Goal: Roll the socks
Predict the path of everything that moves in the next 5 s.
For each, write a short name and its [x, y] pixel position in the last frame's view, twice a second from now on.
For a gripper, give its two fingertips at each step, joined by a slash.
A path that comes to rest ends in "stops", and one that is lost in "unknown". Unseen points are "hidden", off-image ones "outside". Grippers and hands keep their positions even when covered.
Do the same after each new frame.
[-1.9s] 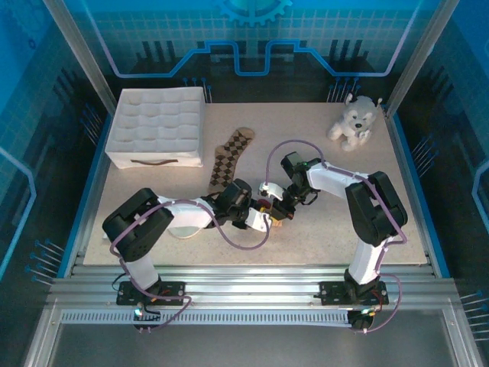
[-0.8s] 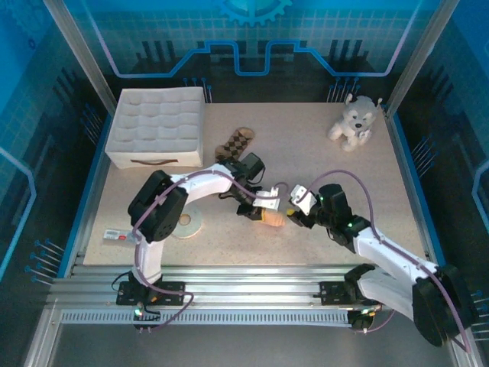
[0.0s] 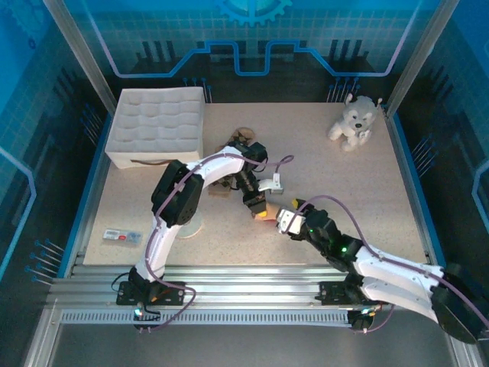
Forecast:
red and tan sock: [266, 212] [264, 211] [261, 209] [259, 205] [258, 203] [254, 201] [250, 200] [259, 186] [251, 174] [233, 151] [218, 138]
robot's left gripper: [263, 213]/[263, 214] [263, 213]/[263, 214] [261, 210]/[262, 211] [259, 206]/[260, 206] [259, 204]/[260, 204] [258, 203]/[259, 203] [253, 198]/[260, 195] [226, 161]/[241, 166] [179, 149]/[198, 142] [167, 134]/[189, 129] [183, 134]/[200, 132]
robot's right gripper: [286, 216]/[293, 202] [280, 220]/[282, 206] [273, 218]/[274, 203] [268, 210]/[270, 196] [264, 206]/[267, 192] [262, 198]/[264, 192] [257, 198]/[260, 193] [260, 193]/[264, 188] [247, 184]/[251, 180] [231, 160]/[235, 157] [215, 149]/[219, 146]

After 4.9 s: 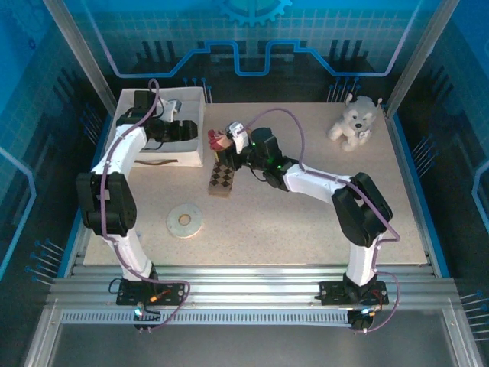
red and tan sock: [219, 140] [214, 132] [223, 133] [234, 132] [254, 123] [306, 126] [335, 140] [328, 148] [315, 153] [292, 159] [279, 162]
brown argyle sock: [228, 161] [228, 161] [228, 161] [228, 161] [228, 161] [228, 161] [230, 160] [235, 159] stops
white divided organizer box: [157, 128] [157, 128] [157, 128] [158, 125] [175, 104] [236, 122] [280, 162] [301, 182] [315, 188] stops
robot's left gripper: [180, 134]/[196, 132] [183, 121]/[201, 120] [191, 138]/[207, 140] [199, 149]/[199, 149] [200, 133]/[200, 133] [254, 168]/[254, 168] [269, 223]/[269, 223] [277, 227]/[277, 227] [282, 202]/[284, 231] [248, 168]/[267, 189] [251, 149]/[271, 159]
robot's right gripper: [217, 151]/[220, 148] [212, 143]/[216, 140] [215, 141]/[218, 138] [233, 142]/[237, 140] [245, 132]/[249, 129] [304, 133]/[310, 131] [331, 151]/[338, 150] [321, 159]/[326, 158] [309, 164]/[314, 163] [281, 167]/[285, 164] [271, 169]/[274, 165]

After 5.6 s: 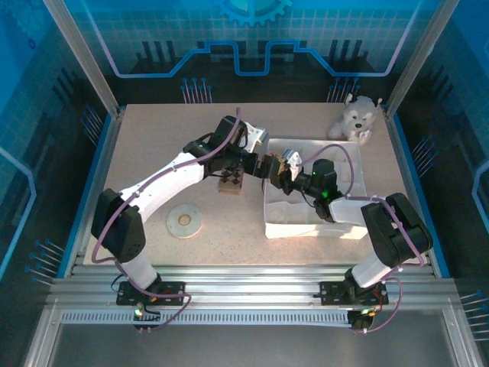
red and tan sock: [274, 163] [274, 162] [274, 161] [274, 161] [275, 161] [274, 163] [272, 167] [270, 171] [269, 171] [270, 174] [280, 180]
robot's left gripper: [257, 162]/[278, 169] [265, 167]/[283, 171] [268, 161]/[282, 163] [268, 163]/[284, 165] [267, 165]/[283, 168] [268, 164]/[281, 170] [271, 165]/[282, 169] [273, 166]/[280, 169] [276, 166]/[278, 168] [276, 163]/[279, 164] [284, 169]/[288, 171]
robot's right gripper: [268, 171]/[271, 167] [266, 170]/[269, 166] [266, 165]/[269, 161] [267, 167]/[270, 163] [266, 167]/[269, 165] [266, 171]/[268, 168] [260, 177]/[262, 173] [259, 179]/[260, 175] [260, 180]/[262, 175] [275, 174]/[283, 164] [304, 166]/[315, 163]

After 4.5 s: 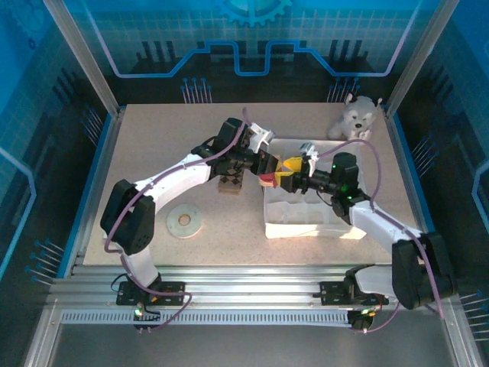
red and tan sock: [270, 174] [280, 180] [295, 187] [298, 189] [301, 191] [297, 193] stops
robot's left gripper: [276, 163]/[279, 164] [285, 169]/[288, 171] [301, 177]/[304, 180] [305, 176]/[308, 179] [309, 180]/[312, 184] [303, 186]/[306, 190] [299, 185]/[302, 188] [301, 188]/[304, 192] [296, 181]/[305, 193] [295, 165]/[307, 181] [252, 147]/[266, 154]
robot's right gripper: [276, 174]/[284, 164] [304, 166]/[315, 163] [317, 185]/[327, 186] [320, 189]/[329, 190] [321, 193]/[329, 194] [322, 195]/[330, 196] [322, 198]/[329, 199] [322, 198]/[329, 199] [324, 198]/[331, 199] [327, 193]/[334, 194] [318, 180]/[327, 180]

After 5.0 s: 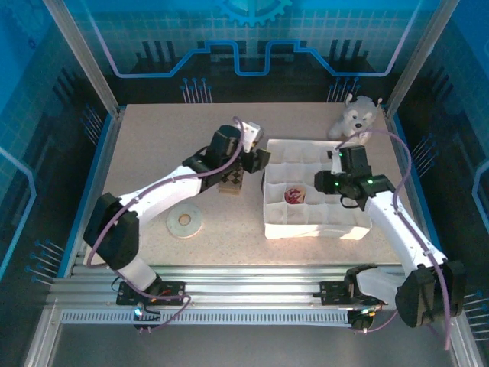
red and tan sock: [295, 195] hidden hidden [294, 195] [296, 195] [300, 195] [303, 194] [304, 194] [304, 194] [307, 195] hidden
brown argyle sock: [238, 158] [238, 158] [238, 158] [238, 159] [238, 160] [238, 164] [239, 166] [239, 167] [239, 168] [240, 169] [240, 172]
white divided organizer box: [316, 190] [316, 190] [316, 190] [316, 190] [318, 189] [322, 189] [325, 188] [325, 188] [325, 188] [328, 189] [330, 189]
robot's left gripper: [253, 146]/[267, 153] [200, 173]/[212, 172] [193, 178]/[203, 175] [192, 171]/[202, 168] [190, 168]/[200, 168] [214, 184]/[219, 195] [227, 183]/[231, 196] [234, 189]/[236, 201] [236, 194]/[236, 194] [236, 186]/[236, 186] [236, 197]/[236, 197]
robot's right gripper: [318, 180]/[328, 181] [238, 179]/[245, 177] [218, 192]/[222, 184] [228, 193]/[232, 182] [230, 190]/[230, 190] [240, 194]/[240, 194] [241, 196]/[241, 196] [241, 193]/[241, 193] [242, 196]/[243, 192] [244, 195]/[248, 187] [241, 200]/[246, 190]

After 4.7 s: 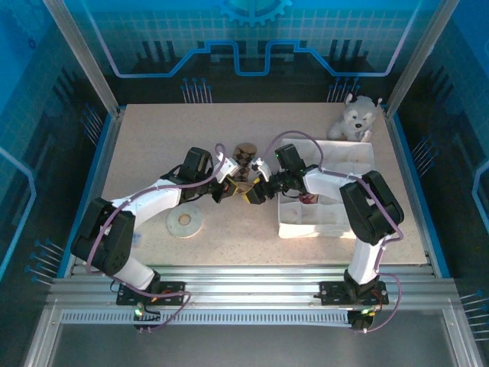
brown argyle sock: [241, 170] [240, 174] [238, 178] stops
robot's left gripper: [237, 187]/[237, 187] [234, 205]/[234, 205] [230, 208]/[230, 208] stops
robot's right gripper: [244, 197]/[248, 190] [239, 202]/[244, 192] [236, 202]/[243, 192] [237, 206]/[244, 197] [236, 203]/[242, 197] [239, 203]/[245, 197] [249, 207]/[256, 201] [239, 205]/[245, 198] [238, 204]/[244, 197] [249, 203]/[256, 197] [237, 205]/[243, 199]

